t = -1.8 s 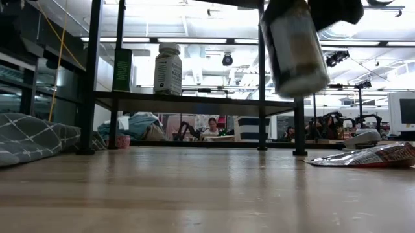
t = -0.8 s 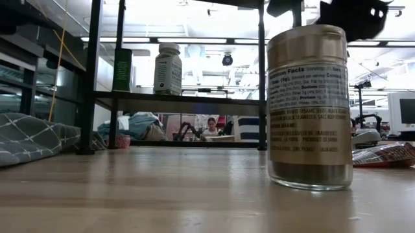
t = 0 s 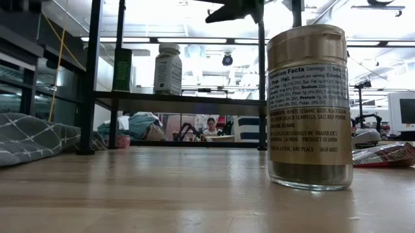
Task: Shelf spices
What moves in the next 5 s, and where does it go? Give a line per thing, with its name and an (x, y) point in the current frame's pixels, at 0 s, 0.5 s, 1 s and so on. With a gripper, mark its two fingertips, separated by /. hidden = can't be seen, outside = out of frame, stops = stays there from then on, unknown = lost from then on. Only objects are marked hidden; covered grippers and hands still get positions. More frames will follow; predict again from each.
white-lidded seasoning jar: (168, 70) (168, 70) (230, 50) (293, 30) (355, 10) (383, 93) (394, 115) (405, 115) stops
robot's left gripper: outside outside outside outside outside outside outside outside (113, 37)/(113, 37) (123, 60)/(123, 59) (132, 59)/(132, 59)
robot's right gripper: outside/(205, 21) (163, 34)/(186, 51) (152, 55)/(175, 69) (167, 17)/(177, 30) outside/(342, 9) (358, 75)/(370, 90) (366, 104)/(384, 114) (380, 8)/(392, 35) outside outside outside

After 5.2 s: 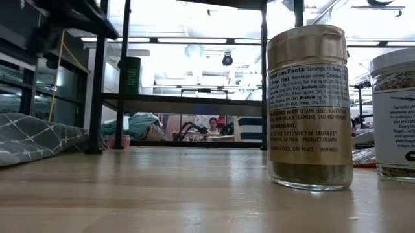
robot's left gripper: (120, 34)/(120, 34) (83, 53)/(83, 53) (90, 53)/(90, 53) (83, 45)/(83, 45) (80, 44)/(80, 44) (86, 36)/(86, 36) (93, 26)/(93, 26) (106, 36)/(106, 36) (129, 60)/(129, 60) (126, 70)/(126, 70) (128, 74)/(128, 74)
robot's right gripper: outside outside outside outside outside outside outside/(327, 1) stops

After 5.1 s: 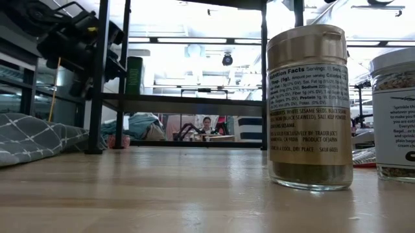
green spice tin: (135, 76) (144, 76) (151, 76) (144, 76) (149, 76) (154, 77) (158, 77) (158, 77) (160, 76) (169, 73) (196, 62)
black shelf rack: (198, 72) (198, 72) (198, 72) (198, 72) (200, 72) (201, 72) (203, 72) (203, 72) (204, 72) (208, 70) (217, 67)
robot's left gripper: (130, 72)/(130, 72) (138, 67)/(138, 67) (146, 69)/(146, 69) (135, 87)/(135, 87) (147, 92)/(147, 92) (145, 85)/(145, 85) (112, 39)/(112, 39) (74, 50)/(74, 50) (104, 53)/(104, 53) (121, 50)/(121, 50) (161, 25)/(161, 25)
robot's right gripper: outside/(325, 1) outside/(324, 1) outside/(323, 0) outside outside/(319, 1) outside outside outside outside outside outside

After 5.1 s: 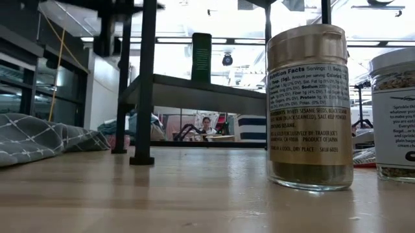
green spice tin: (202, 60) (202, 60) (202, 60) (209, 55) (228, 42) (328, 12) hidden (283, 132) stops
robot's left gripper: (167, 3)/(167, 3) outside outside outside outside (123, 1)/(123, 1) outside (119, 2)/(119, 2) outside outside outside
robot's right gripper: outside outside/(248, 26) (189, 56)/(219, 80) (187, 60)/(214, 77) (215, 62)/(223, 65) (330, 5)/(334, 14) (293, 67)/(303, 72) (271, 69)/(289, 78) (286, 21)/(299, 31) (317, 16)/(317, 17) (315, 12)/(315, 12)

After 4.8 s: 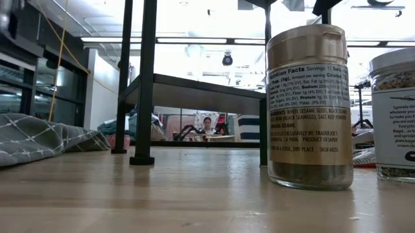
black shelf rack: (219, 67) (219, 67) (217, 69) (212, 73) stops
robot's left gripper: outside (167, 2)/(167, 2) (147, 27)/(147, 27) (126, 34)/(126, 34) outside outside outside outside outside (158, 7)/outside outside
robot's right gripper: (315, 15)/(315, 15) (319, 5)/(319, 5) (321, 0)/(321, 0) outside outside outside (305, 8)/(316, 28) (312, 35)/(308, 49) (319, 46)/(318, 67) (293, 25)/(298, 55) (321, 9)/(311, 48)

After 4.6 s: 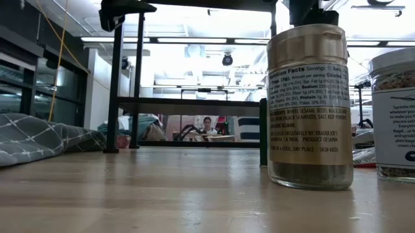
gold-lidded spice jar: (310, 107) (310, 107) (310, 107) (303, 105) (296, 106) stops
robot's left gripper: (159, 6)/outside (159, 5)/outside (141, 30)/outside (138, 34)/(128, 4) (129, 37)/(121, 5) (130, 37)/(122, 6) (130, 37)/(122, 5) (130, 37)/(122, 5) (132, 38)/(126, 8) stops
robot's right gripper: (294, 24)/(300, 55) (320, 9)/(309, 47) outside/(286, 39) (305, 43)/(279, 63) (296, 38)/(273, 58) (290, 16)/(270, 43) (295, 35)/(281, 64) (266, 26)/(267, 55) (258, 4)/(258, 47) (291, 12)/(282, 62) (282, 21)/(274, 60)

